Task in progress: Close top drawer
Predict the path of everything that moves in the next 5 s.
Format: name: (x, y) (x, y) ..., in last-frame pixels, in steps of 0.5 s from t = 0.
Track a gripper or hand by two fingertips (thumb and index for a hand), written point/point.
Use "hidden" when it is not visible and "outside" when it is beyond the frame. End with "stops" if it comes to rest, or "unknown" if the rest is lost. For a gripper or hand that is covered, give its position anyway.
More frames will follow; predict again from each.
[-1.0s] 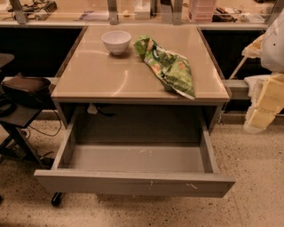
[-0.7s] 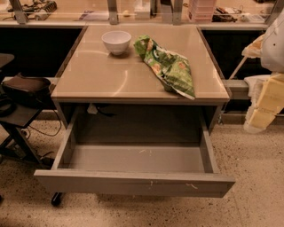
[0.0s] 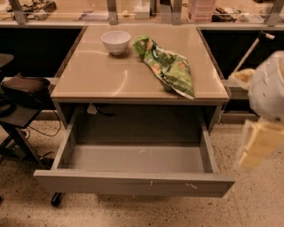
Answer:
gray top drawer: (136, 152) (136, 152) (136, 152) (136, 152) (136, 152) (136, 152) (136, 152) (136, 152) (137, 149) (137, 144) (138, 139)
robot gripper with yellow fingers: (230, 77)/(240, 168) (219, 117)/(220, 205) (198, 162)/(195, 225) (198, 177)/(195, 225) (198, 177)/(196, 225) (196, 180)/(194, 225) (192, 187)/(188, 225) (188, 195)/(182, 225) (182, 188)/(172, 225) (181, 183)/(171, 225) (178, 175)/(167, 225)

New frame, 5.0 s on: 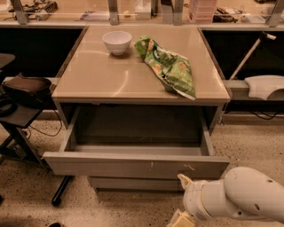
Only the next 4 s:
gray top drawer: (138, 139) (138, 137) (138, 129) (138, 123) (138, 123) (138, 123) (138, 123) (138, 121) (138, 118)
robot gripper with yellow fingers: (178, 175)/(167, 225) (183, 165)/(168, 221) (179, 144)/(162, 197) (175, 128)/(157, 181) (179, 132)/(158, 184) (182, 135)/(159, 188) (185, 140)/(162, 191) (176, 134)/(159, 175) (171, 129)/(154, 167)
human hand: outside outside outside outside outside outside outside (2, 157)/(11, 155) (4, 156)/(21, 143)

